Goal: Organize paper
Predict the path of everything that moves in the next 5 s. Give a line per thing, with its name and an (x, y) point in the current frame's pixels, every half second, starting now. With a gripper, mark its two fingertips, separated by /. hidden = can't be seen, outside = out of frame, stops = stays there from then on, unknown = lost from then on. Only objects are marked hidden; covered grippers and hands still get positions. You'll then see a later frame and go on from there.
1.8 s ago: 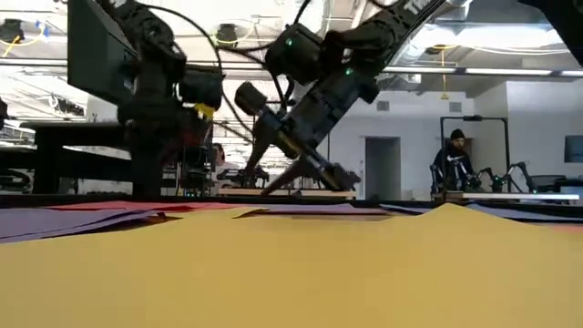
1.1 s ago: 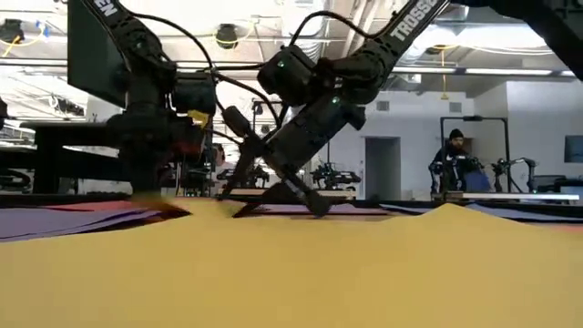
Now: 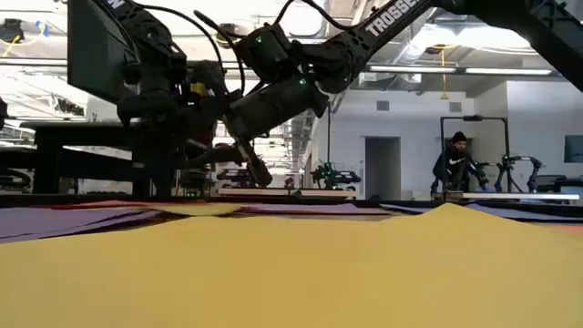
yellow paper sheet: (191, 210) (202, 210) (191, 210) (175, 207) (175, 209) (178, 198) (204, 142) (240, 99) (321, 109) (353, 151) (365, 194)
left gripper: (160, 198)/(167, 198) (160, 198)/(167, 198) (148, 201)/(156, 201) (144, 205)/(152, 205) (146, 207)/(154, 207) (149, 193)/(155, 193) (163, 123)/(170, 123) (174, 64)/(181, 64) (170, 47)/(177, 47) (172, 43)/(179, 43) (174, 42)/(179, 42)
right gripper: (171, 149)/(179, 167) (254, 170)/(271, 180) (213, 198)/(229, 213) (198, 198)/(213, 212) (203, 201)/(216, 213) (213, 190)/(219, 193) (267, 90)/(272, 94) (316, 15)/(320, 19) (345, 36)/(351, 40) (328, 77)/(334, 80) (300, 116)/(306, 117)

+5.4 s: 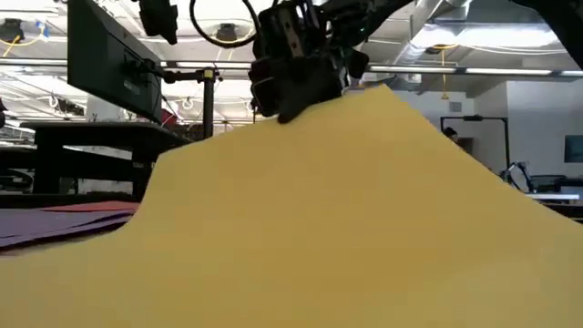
yellow paper sheet: (351, 202) (351, 217) (332, 229) (311, 253) (305, 266) stops
left gripper: (169, 44)/(175, 44) (169, 44)/(175, 44) (172, 44)/(177, 44) (177, 48)/(183, 48) (175, 98)/(182, 98) (167, 178)/(176, 178) (163, 212)/(174, 212) (172, 226)/(182, 224) (182, 226)/(192, 224) (177, 206)/(187, 205) (157, 152)/(165, 152)
right gripper: (279, 120)/(285, 122) (296, 157)/(302, 157) (302, 162)/(325, 165) (325, 118)/(343, 131) (397, 128)/(406, 138) (492, 185)/(500, 185) (480, 201)/(488, 201) (477, 215)/(492, 216) (472, 218)/(492, 222) (470, 216)/(484, 218) (437, 163)/(445, 165)

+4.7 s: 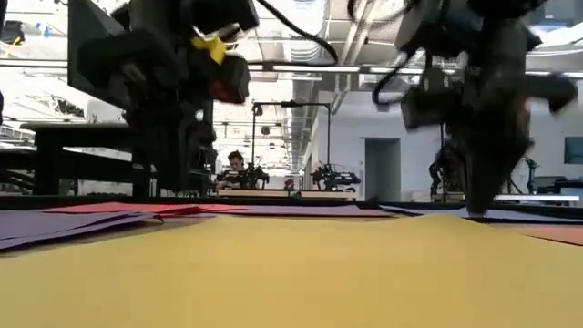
left gripper: (173, 192)/(182, 192) (147, 125)/(154, 125) (161, 120)/(168, 120) (203, 157)/(209, 156) (244, 193)/(250, 192) (252, 208)/(258, 207) (255, 204)/(260, 204) (259, 193)/(265, 192) (263, 181)/(269, 180) (257, 192)/(263, 191) (251, 203)/(257, 202)
right gripper: (471, 215)/(481, 216) (414, 129)/(422, 131) (386, 118)/(395, 121) (376, 156)/(390, 162) (366, 194)/(385, 202) (364, 202)/(383, 210) (360, 197)/(377, 206) (352, 189)/(367, 199) (344, 181)/(356, 191) (349, 172)/(360, 184) (354, 162)/(365, 176)

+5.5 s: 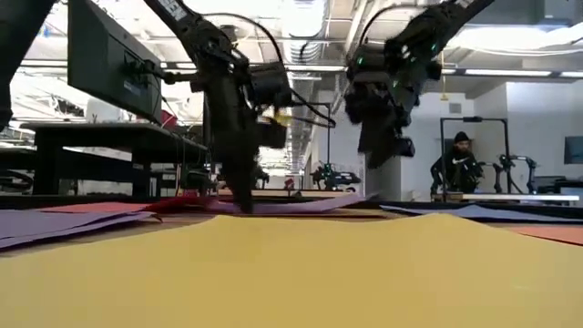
purple paper sheet: (287, 206) (307, 144) (317, 108) (320, 105) (322, 109) (330, 111) (328, 114) (337, 102) (337, 96) (334, 102) (351, 118)
left gripper: (245, 213)/(251, 213) (280, 130)/(285, 130) (283, 106)/(288, 105) (283, 103)/(287, 102) (283, 101)/(288, 101) (286, 98)/(291, 97) (286, 97)/(291, 97) (292, 91)/(298, 90) (294, 91)/(300, 89) (263, 74)/(269, 71) (204, 17)/(208, 15)
right gripper: (359, 152)/(369, 169) (377, 63)/(383, 83) (403, 70)/(413, 88) (404, 85)/(416, 104) (397, 96)/(411, 116) (379, 95)/(396, 116) (389, 94)/(404, 114) (373, 93)/(386, 114) (363, 94)/(367, 112) (357, 85)/(359, 90) (354, 57)/(355, 61)

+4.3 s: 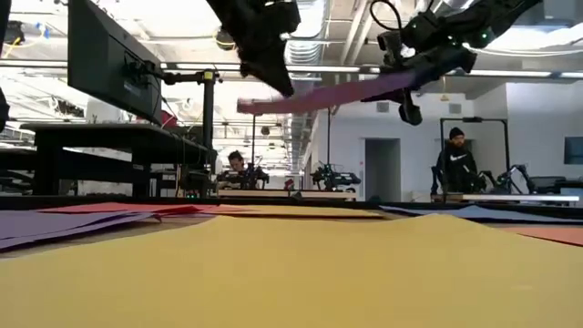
purple paper sheet: (328, 96) (344, 112) (285, 97) hidden hidden (66, 125) (55, 154) (46, 165) (45, 190) (50, 223) (50, 223)
left gripper: (286, 97)/(293, 93) (227, 40)/(232, 37) (183, 12)/(187, 10) outside outside outside outside outside outside outside outside
right gripper: (358, 97)/(360, 101) (355, 69)/(357, 72) (299, 27)/(300, 30) outside outside (44, 109)/(46, 114) (35, 137)/(41, 145) (14, 127)/(19, 136) (15, 122)/(21, 136) (61, 107)/(73, 122) (106, 121)/(124, 130)

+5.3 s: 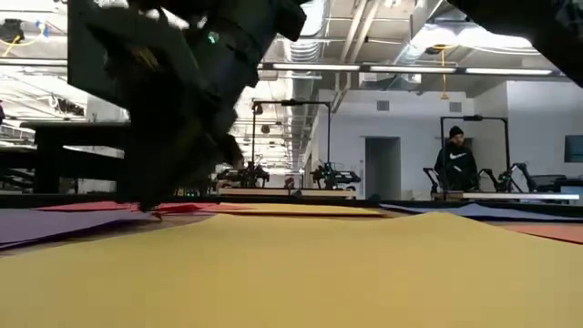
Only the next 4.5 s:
right gripper: (118, 201)/(144, 210) (71, 161)/(93, 169) (10, 60)/(19, 68) outside outside outside (160, 91)/(167, 95) (147, 124)/(154, 128) (133, 157)/(141, 160) (144, 199)/(153, 201)

